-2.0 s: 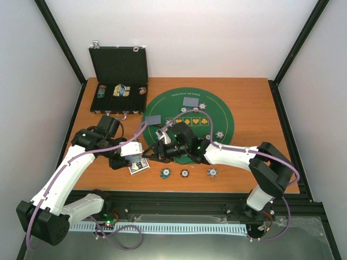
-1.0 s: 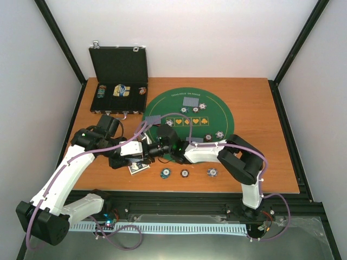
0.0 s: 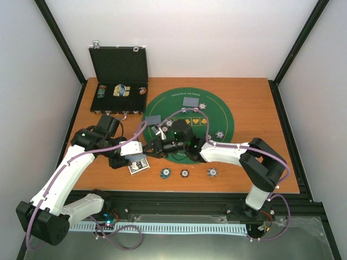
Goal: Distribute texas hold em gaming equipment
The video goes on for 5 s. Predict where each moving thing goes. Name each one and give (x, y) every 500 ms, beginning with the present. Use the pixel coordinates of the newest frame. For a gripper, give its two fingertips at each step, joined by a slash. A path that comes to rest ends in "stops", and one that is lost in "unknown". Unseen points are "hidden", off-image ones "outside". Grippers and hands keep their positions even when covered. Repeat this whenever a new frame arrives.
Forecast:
blue-backed playing card: (138, 153) (144, 149) (155, 128) (154, 122) (153, 119) stops
robot's right gripper: (140, 152)/(141, 153) (147, 147)/(147, 147) (160, 125)/(160, 126) (158, 116)/(158, 116) (158, 114)/(162, 117) (163, 121)/(170, 125) (147, 153)/(153, 156) (137, 155)/(142, 158) (127, 155)/(132, 158) (127, 156)/(131, 159) (137, 153)/(140, 154)

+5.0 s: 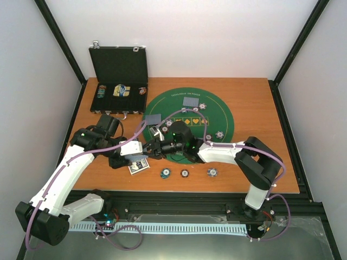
blue-backed playing card: (138, 154) (143, 151) (171, 122) (188, 99) (188, 101) stops
robot's right gripper: (138, 152)/(141, 154) (144, 151)/(145, 151) (173, 122)/(173, 122) (189, 98)/(189, 98) (186, 97)/(195, 102) (189, 92)/(200, 98) (164, 144)/(174, 148) (145, 151)/(152, 155) (136, 152)/(143, 156) (129, 154)/(135, 158) (127, 156)/(132, 160)

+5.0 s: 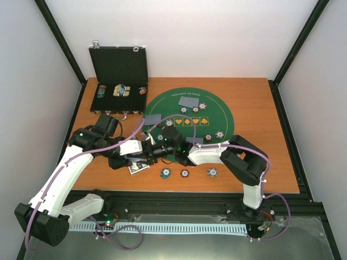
blue-backed playing card: (133, 155) (137, 155) (141, 152) (163, 150) (195, 143) (197, 144) (194, 144) (194, 144) hidden hidden hidden
robot's right gripper: (128, 156)/(133, 160) (136, 155)/(139, 157) (142, 152)/(142, 153) (165, 148)/(165, 148) (196, 144)/(196, 144) (201, 143)/(203, 144) (207, 138)/(212, 139) (157, 145)/(164, 147) (137, 153)/(143, 156) (127, 156)/(132, 159) (135, 154)/(138, 157)

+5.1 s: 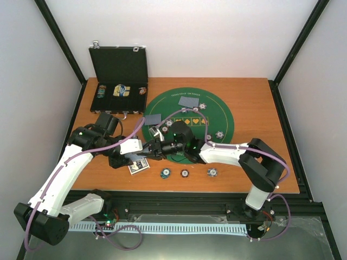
four of spades card: (137, 153) (146, 148) (162, 131) (176, 114) hidden hidden hidden (179, 126) (177, 126) (177, 123) (177, 123)
robot's right gripper: (138, 153)/(141, 155) (145, 150)/(145, 150) (164, 132)/(164, 132) (181, 116)/(181, 116) (181, 119)/(181, 119) (176, 131)/(180, 124) (174, 131)/(184, 124) (184, 132)/(188, 132) (182, 129)/(184, 129) (180, 123)/(183, 123) (161, 129)/(171, 131)

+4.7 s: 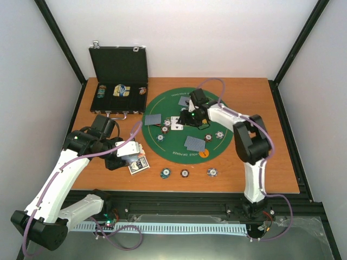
black-suited number card: (130, 155) (130, 155) (130, 155) (130, 155) (134, 154) (138, 151) (158, 134) hidden hidden hidden hidden
robot's right gripper: (178, 123)/(186, 124) (148, 145)/(157, 148) (134, 152)/(140, 156) (127, 156)/(133, 160) (133, 154)/(137, 156) (139, 151)/(139, 151) (159, 137)/(159, 137) (187, 115)/(187, 115) (184, 123)/(184, 123) (182, 129)/(183, 125) (183, 130)/(186, 119)

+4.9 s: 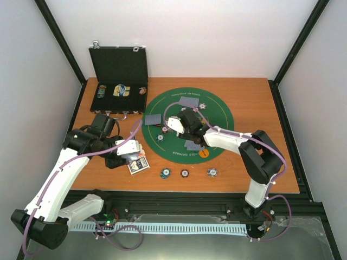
blue-backed playing card: (194, 144) (194, 144) (194, 144) (194, 144) (192, 147) (190, 150) (189, 152) (188, 154) stops
blue-backed playing card: (194, 143) (194, 143) (194, 143) (194, 143) (192, 147) (190, 150) (189, 152) (188, 153) stops
robot's right gripper: (183, 130)/(186, 118) (189, 120)/(195, 114) (195, 128)/(199, 126) (195, 134)/(199, 132) (197, 140)/(199, 139) (196, 134)/(198, 133) (192, 140)/(195, 139) (191, 146)/(193, 145) (182, 139)/(184, 137) (182, 132)/(184, 131) (184, 131)/(190, 129)

